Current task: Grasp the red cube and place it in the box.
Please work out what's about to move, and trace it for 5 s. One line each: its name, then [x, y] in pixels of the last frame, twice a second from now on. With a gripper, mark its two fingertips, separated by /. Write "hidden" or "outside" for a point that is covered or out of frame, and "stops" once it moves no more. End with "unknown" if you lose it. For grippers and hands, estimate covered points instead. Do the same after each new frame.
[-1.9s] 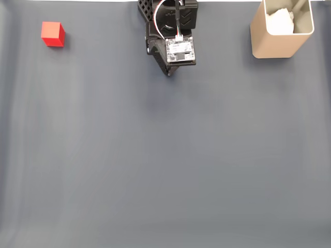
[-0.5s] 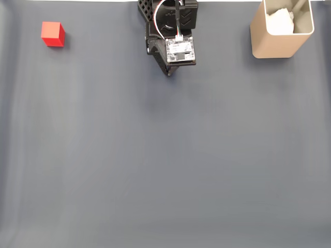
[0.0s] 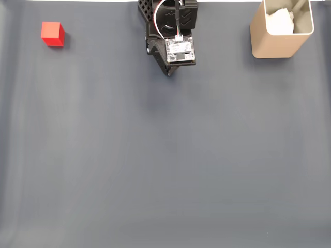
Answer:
black robot gripper: [168, 75]/[170, 75] [168, 75]/[170, 75] [168, 75]/[170, 75] [168, 75]/[170, 75] [167, 80]/[170, 81] [167, 87]/[170, 88] [169, 92]/[172, 93] [154, 96]/[158, 97] [112, 85]/[115, 88] [95, 66]/[98, 68] [79, 46]/[81, 48]

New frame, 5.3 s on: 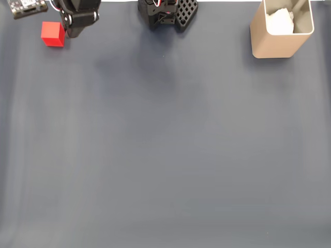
black robot gripper: [69, 34]/[70, 37] [57, 24]/[58, 27] [57, 23]/[58, 26] [61, 13]/[60, 36] [57, 11]/[55, 40] [56, 12]/[53, 44] [53, 14]/[48, 51] [50, 16]/[41, 57] [49, 19]/[37, 58] [49, 16]/[36, 51] [50, 9]/[37, 44]

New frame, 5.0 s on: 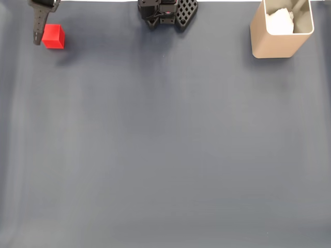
red cube: [53, 36] [53, 36] [53, 36] [53, 36] [53, 36] [53, 36] [53, 36] [53, 36] [53, 36] [52, 56] [51, 75]
black robot gripper: [50, 9]/[37, 44] [51, 9]/[39, 44] [54, 12]/[43, 45] [54, 16]/[43, 50] [54, 19]/[43, 54] [54, 23]/[43, 58] [56, 25]/[49, 56] [56, 29]/[53, 48] [56, 30]/[54, 48] [53, 50]/[55, 67] [49, 69]/[56, 87]

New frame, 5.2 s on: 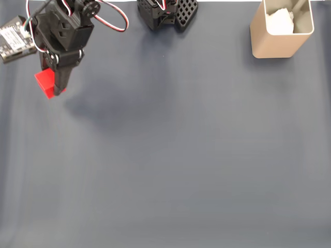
red cube: [50, 83] [90, 111] [141, 132] [195, 118] [233, 91] [253, 66] [273, 41] [290, 20] [292, 12] [294, 5] [297, 6]
black robot gripper: [48, 77]/[56, 95] [84, 108]/[102, 120] [129, 130]/[154, 136] [182, 118]/[208, 118] [220, 96]/[244, 86] [243, 72]/[261, 58] [266, 48]/[279, 31] [286, 28]/[293, 8] [289, 20]/[294, 4] [292, 12]/[295, 0] [295, 14]/[298, 0]

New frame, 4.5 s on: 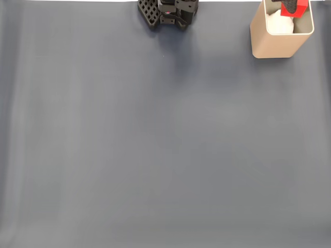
red cube: [294, 5] [297, 6] [300, 8] [280, 26] [273, 26] [273, 26] [273, 26] hidden hidden [273, 26] [273, 26]
black robot gripper: [292, 12]/[295, 0] [295, 14]/[298, 0] [297, 16]/[302, 0] [301, 17]/[300, 0] [300, 17]/[299, 0] [298, 21]/[299, 7] [294, 28]/[297, 18] [284, 50]/[287, 46] [252, 80]/[255, 78] [199, 98]/[204, 97] [161, 102]/[165, 104]

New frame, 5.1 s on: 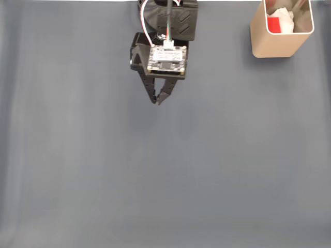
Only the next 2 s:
black robot gripper: [154, 103]/[158, 104] [155, 97]/[158, 98] [159, 94]/[163, 95] [163, 95]/[166, 96] [166, 84]/[169, 85]

